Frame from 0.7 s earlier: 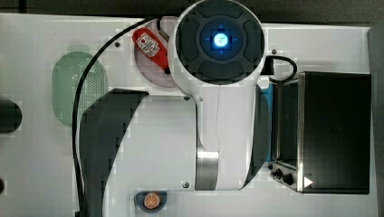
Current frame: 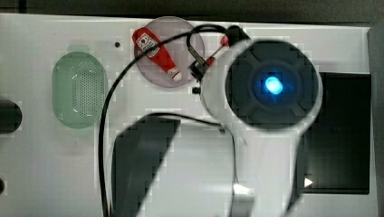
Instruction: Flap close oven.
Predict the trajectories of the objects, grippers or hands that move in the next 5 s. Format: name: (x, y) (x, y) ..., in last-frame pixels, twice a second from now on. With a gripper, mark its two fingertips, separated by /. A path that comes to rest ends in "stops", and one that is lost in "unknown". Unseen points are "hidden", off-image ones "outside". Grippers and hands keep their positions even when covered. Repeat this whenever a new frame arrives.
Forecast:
blue oven door with black handle: hidden (255, 122) (255, 122) (255, 122) (255, 122) (255, 122) (255, 122) (259, 122) (278, 123) (287, 124) (287, 124)
gripper: (233, 108)/(203, 78) (218, 89)/(191, 78) (226, 93)/(205, 97) (237, 92)/(220, 98) (244, 91)/(233, 97) (243, 92)/(239, 94) (245, 92)/(240, 93) (254, 91)/(246, 90) (286, 89)/(276, 87) (293, 90)/(281, 89) (294, 98)/(268, 97)

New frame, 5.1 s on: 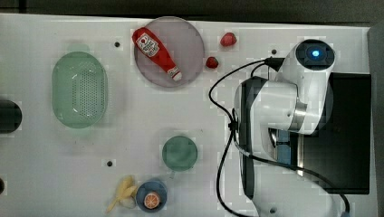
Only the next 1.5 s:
gripper: (295, 101)/(266, 100) (259, 99)/(228, 86) (206, 109)/(166, 83) (213, 122)/(178, 89)

